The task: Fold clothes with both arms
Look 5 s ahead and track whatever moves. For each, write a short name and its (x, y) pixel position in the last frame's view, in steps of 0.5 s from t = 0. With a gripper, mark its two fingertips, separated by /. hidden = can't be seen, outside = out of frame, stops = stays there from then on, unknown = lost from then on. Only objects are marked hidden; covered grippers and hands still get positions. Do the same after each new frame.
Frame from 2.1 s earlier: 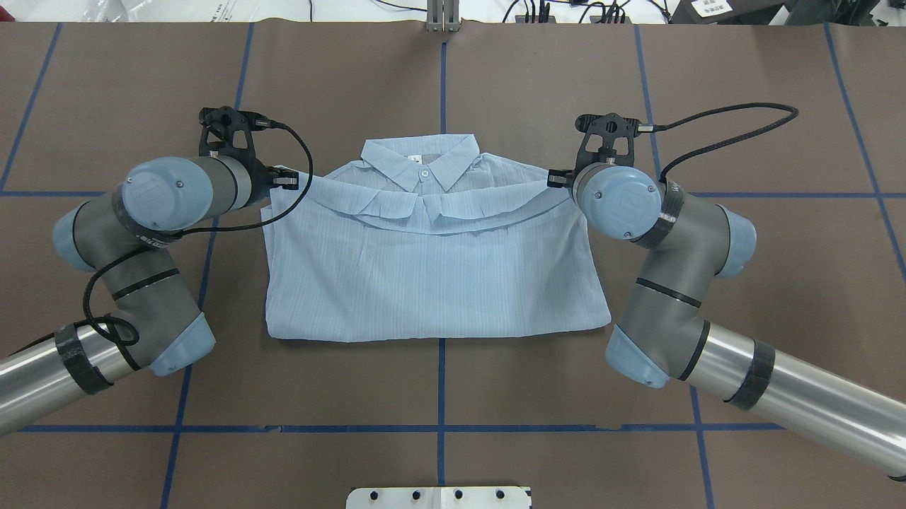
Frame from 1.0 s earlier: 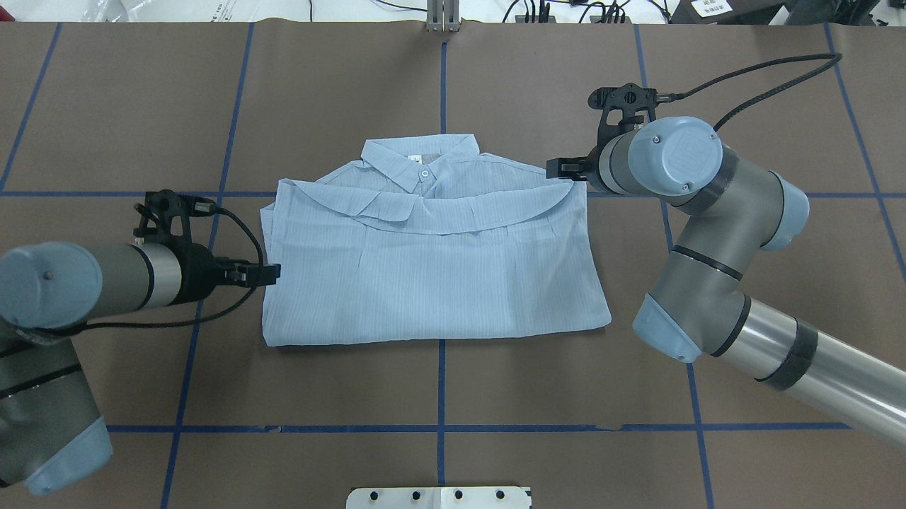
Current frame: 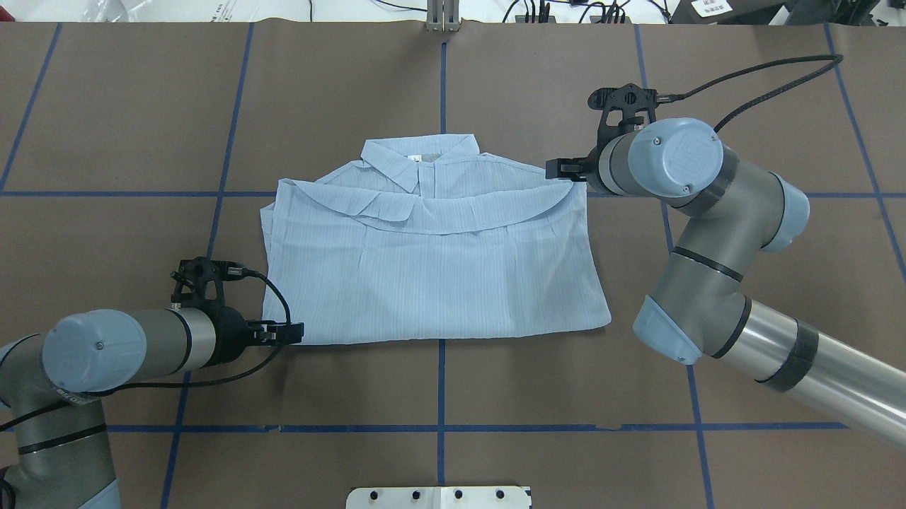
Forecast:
light blue shirt: (435, 250) (430, 249) (425, 247) (421, 246) (389, 232) (364, 218) (353, 206) (347, 199) stops
robot's left gripper: (258, 325)/(303, 329) (273, 328)/(302, 330) (291, 333)/(291, 333) (253, 300)/(253, 300) (200, 184)/(200, 184) (254, 91)/(254, 91) (228, 61)/(245, 67) (194, 75)/(239, 89) stops
robot's right gripper: (559, 173)/(611, 174) (559, 173)/(611, 174) (558, 174)/(610, 175) (552, 179)/(604, 180) (541, 189)/(593, 190) (516, 206)/(568, 210) (490, 207)/(543, 211) (440, 195)/(488, 209) (447, 193)/(481, 206) (443, 187)/(470, 198) (446, 186)/(468, 194)

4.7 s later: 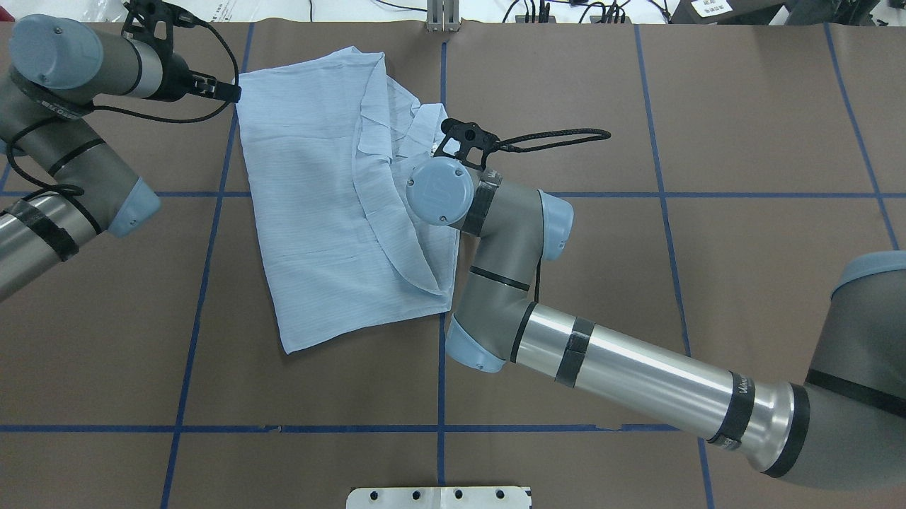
light blue shirt: (347, 199) (347, 199) (348, 200) (371, 209) (406, 225) (409, 229) stops
robot's left gripper: (194, 80)/(239, 94) (195, 80)/(240, 94) (196, 80)/(241, 94) (198, 81)/(243, 93) (199, 81)/(244, 93) (199, 81)/(244, 94) (175, 100)/(217, 119) (151, 103)/(192, 124) stops
robot's right gripper: (443, 186)/(470, 196) (452, 187)/(463, 192) (456, 188)/(456, 188) (493, 215)/(493, 215) (526, 248)/(527, 249) (481, 229)/(516, 234) (418, 211)/(469, 216) (407, 218)/(456, 217) (419, 225)/(466, 220) (435, 225)/(480, 217) (473, 203)/(518, 188)

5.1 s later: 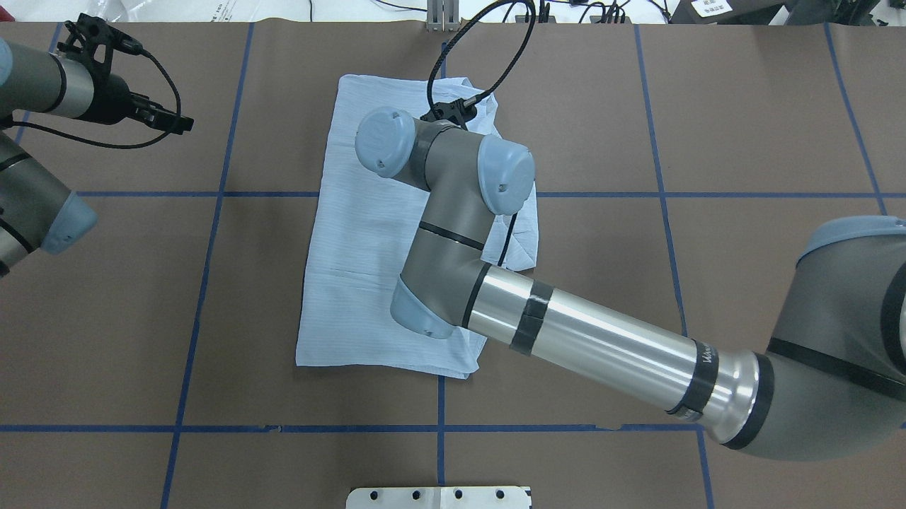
robot's left gripper: (150, 104)/(192, 125) (152, 103)/(194, 123) (166, 120)/(210, 132) (199, 224)/(241, 230) (252, 305)/(294, 299) (303, 335)/(336, 328) (297, 343)/(332, 335) (296, 345)/(332, 338) (299, 351)/(333, 344) (304, 352)/(329, 347) (320, 350)/(321, 350)
robot's right gripper: (481, 204)/(526, 188) (530, 210)/(578, 192) (517, 213)/(576, 203) (514, 223)/(573, 228) (518, 232)/(575, 239) (518, 233)/(575, 241) (518, 234)/(575, 242) (519, 236)/(576, 243) (519, 237)/(576, 245) (519, 240)/(575, 247) (516, 245)/(572, 253)

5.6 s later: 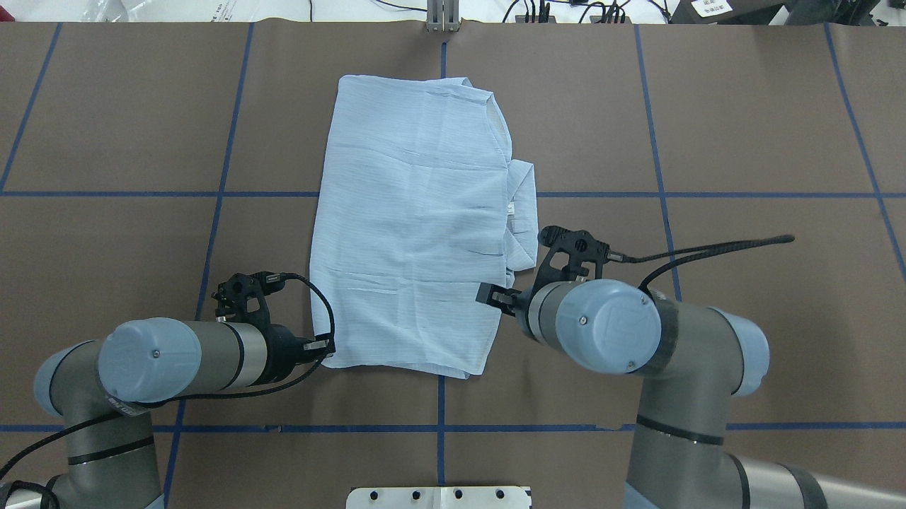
light blue shirt: (415, 228) (418, 228) (418, 228) (418, 228) (418, 228) (418, 228) (421, 231) (426, 265) (430, 337) (428, 348) (422, 315)
robot's left gripper: (330, 349)/(331, 349) (333, 354)/(334, 354) (335, 355)/(336, 355) (336, 355)/(336, 355) (336, 355)/(337, 354) (337, 355)/(338, 355) (341, 355)/(342, 355) (361, 401)/(362, 401) (378, 491)/(379, 491) (378, 475)/(379, 475) (359, 378)/(360, 378)
robot's right gripper: (494, 297)/(548, 314) (472, 345)/(518, 374) (450, 348)/(488, 379) (447, 350)/(481, 380) (444, 348)/(469, 374) (446, 347)/(458, 361) (459, 340)/(461, 341) (485, 371)/(486, 372) (513, 431)/(515, 432) (504, 418)/(506, 419) (479, 358)/(481, 359)

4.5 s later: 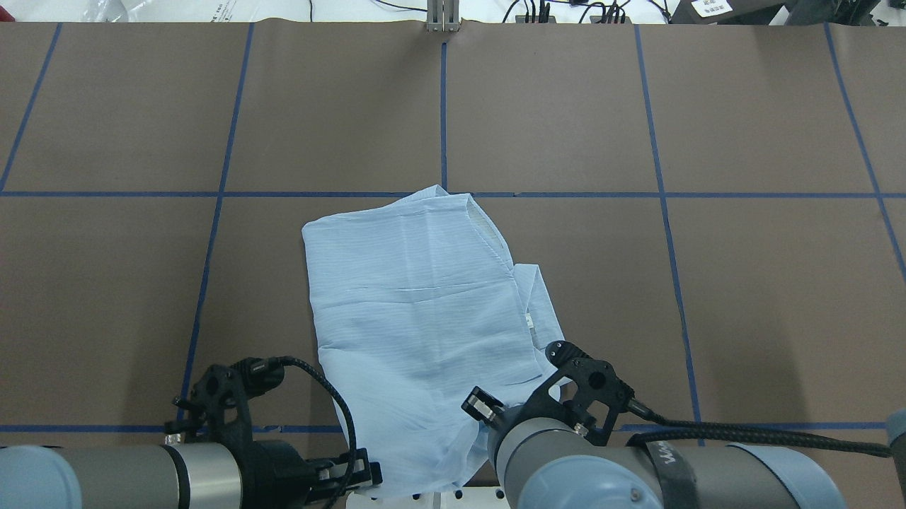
light blue shirt: (428, 348) (422, 314) (420, 292) (416, 285) (411, 276) (405, 264) (402, 260) stops
robot's left gripper: (378, 473)/(378, 472) (358, 374)/(359, 374) (333, 268)/(333, 268) (321, 225)/(321, 225) (315, 214)/(316, 214) (308, 203)/(309, 203) (309, 194)/(310, 194) (281, 167)/(312, 165) (240, 162)/(292, 165) stops
robot's right gripper: (503, 416)/(505, 417) (478, 355)/(480, 357) (440, 263)/(442, 264) (419, 209)/(421, 210) (420, 203)/(422, 203) (427, 191)/(432, 194) (433, 178)/(443, 184) (420, 174)/(457, 189) (435, 191)/(483, 211) (461, 255)/(511, 272) (468, 292)/(518, 306)

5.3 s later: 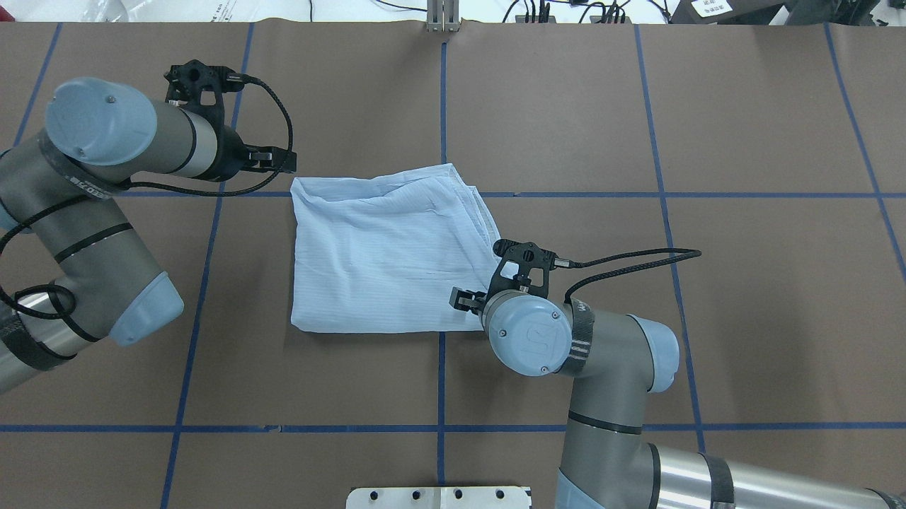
robot's left gripper: (238, 164)/(291, 167) (239, 164)/(291, 167) (198, 191)/(251, 198) (74, 226)/(131, 247) outside outside outside outside outside outside outside
robot's right gripper: (470, 298)/(520, 311) (475, 273)/(527, 285) (567, 179)/(628, 183) (801, 144)/(864, 133) outside outside outside stops

